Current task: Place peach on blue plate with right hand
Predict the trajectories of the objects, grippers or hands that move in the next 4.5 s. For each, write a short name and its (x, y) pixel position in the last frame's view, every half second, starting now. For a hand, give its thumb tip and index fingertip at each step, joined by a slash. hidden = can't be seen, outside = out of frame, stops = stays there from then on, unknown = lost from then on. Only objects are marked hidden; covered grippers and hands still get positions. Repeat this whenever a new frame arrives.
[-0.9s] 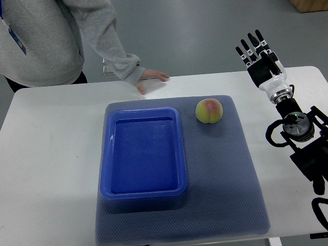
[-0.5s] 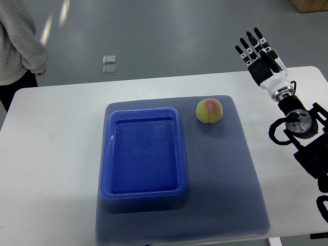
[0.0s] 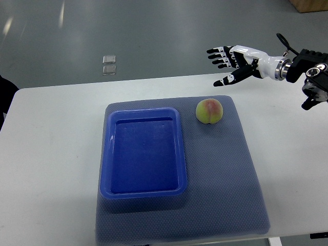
yellow-red peach: (209, 111) (209, 111) (209, 112) (209, 112) (208, 75) (183, 71) (155, 86) (139, 137) (138, 149) (138, 150)
right hand (black and white robot hand): (215, 85)/(208, 51) (220, 105)/(197, 79) (217, 113)/(198, 89) (215, 121)/(200, 100) (214, 87)/(198, 62) (191, 84)/(171, 58) (164, 99)/(142, 73) (147, 147)/(128, 125) (153, 119)/(127, 91) (197, 32)/(197, 15)

